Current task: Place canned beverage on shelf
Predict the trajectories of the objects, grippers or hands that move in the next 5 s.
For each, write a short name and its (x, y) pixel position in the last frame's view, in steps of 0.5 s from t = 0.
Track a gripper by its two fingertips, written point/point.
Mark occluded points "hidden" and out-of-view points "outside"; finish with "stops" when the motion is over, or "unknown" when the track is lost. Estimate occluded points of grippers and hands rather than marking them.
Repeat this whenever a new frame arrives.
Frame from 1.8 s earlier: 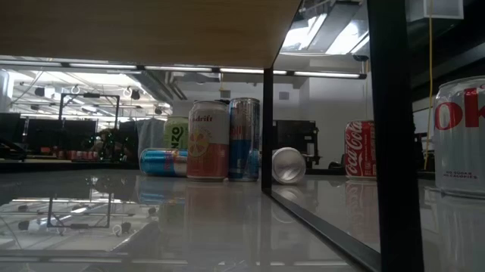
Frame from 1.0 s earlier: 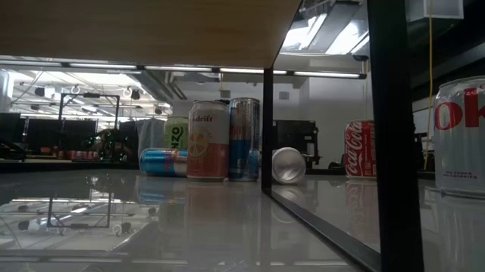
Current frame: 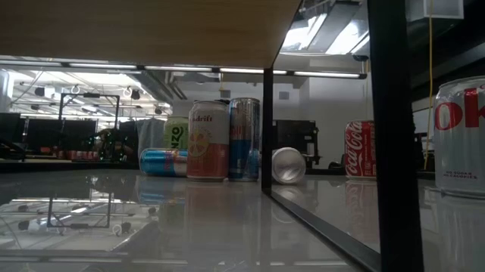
light green beverage can: (177, 144) (177, 144) (177, 144) (177, 144) (177, 144) (177, 144) (177, 144) (177, 144) (177, 144) (178, 135) (179, 122)
gripper: outside outside outside outside (189, 96)/(207, 89) (179, 110)/(198, 105) (171, 119)/(192, 114) (167, 124)/(191, 120) (168, 125)/(191, 121) (169, 116)/(191, 115) (171, 104)/(192, 105)

